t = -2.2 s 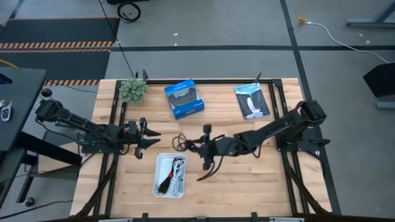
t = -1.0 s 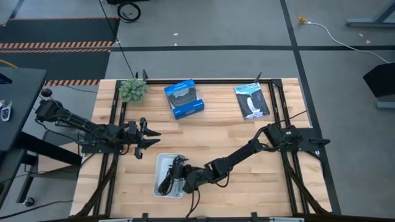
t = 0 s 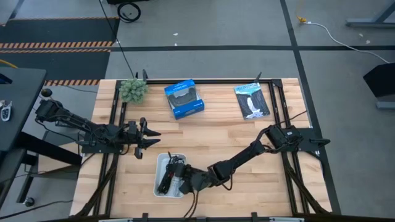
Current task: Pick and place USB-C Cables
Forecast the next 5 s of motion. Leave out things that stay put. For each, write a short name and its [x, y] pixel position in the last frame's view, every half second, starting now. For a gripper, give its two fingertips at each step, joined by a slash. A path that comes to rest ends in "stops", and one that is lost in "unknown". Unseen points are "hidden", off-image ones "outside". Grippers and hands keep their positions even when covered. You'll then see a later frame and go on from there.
right gripper: [171, 168]/[171, 170] [170, 167]/[170, 170] [169, 167]/[170, 171] [169, 167]/[172, 175] [170, 164]/[174, 172] [173, 159]/[174, 167] [173, 162]/[174, 170] [172, 166]/[174, 173] stops

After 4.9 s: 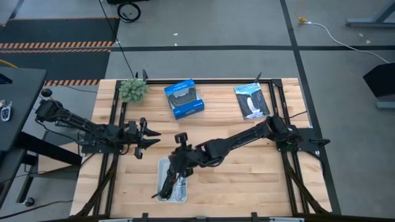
black coiled cable: [171, 178] [171, 177] [172, 173] [173, 169] [173, 168] [173, 167] [172, 167] [172, 168] [167, 168] [162, 171] [161, 176]
white plastic bin: [172, 180] [172, 180] [173, 175] [173, 171] stops
white coiled cable: [180, 182] [180, 182] [181, 178] [181, 174] [181, 173] [181, 172] [181, 172] stops
black cable with red tie: [170, 181] [171, 181] [172, 177] [172, 172] stops
right gripper: [173, 168]/[175, 175] [170, 173]/[173, 179] [170, 171]/[174, 177] [170, 169]/[174, 175] [170, 170]/[173, 175] [169, 172]/[172, 176] [169, 172]/[172, 175] [169, 172]/[171, 174] [166, 171]/[167, 173] [162, 172]/[163, 174] [161, 174]/[162, 176]

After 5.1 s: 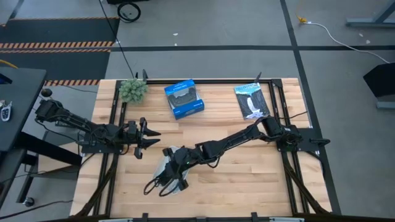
black coiled cable: [161, 176] [170, 170] [172, 167] stops
right gripper: [161, 175]/[162, 176] [171, 166]/[172, 168] [173, 163]/[174, 165] [174, 161]/[174, 163] [174, 160]/[174, 162] [175, 160]/[175, 162] [175, 161]/[175, 163] [176, 159]/[176, 165] [186, 151]/[186, 159] [204, 146]/[204, 153] [217, 138]/[217, 144]

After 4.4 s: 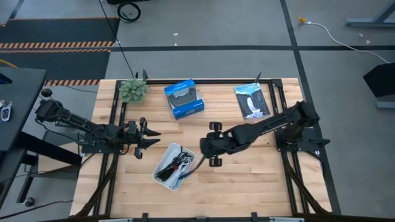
right gripper: [201, 147]/[201, 155] [215, 139]/[215, 146] [228, 131]/[228, 137] [234, 129]/[234, 133] [236, 130]/[236, 132] [237, 128]/[237, 129] stops

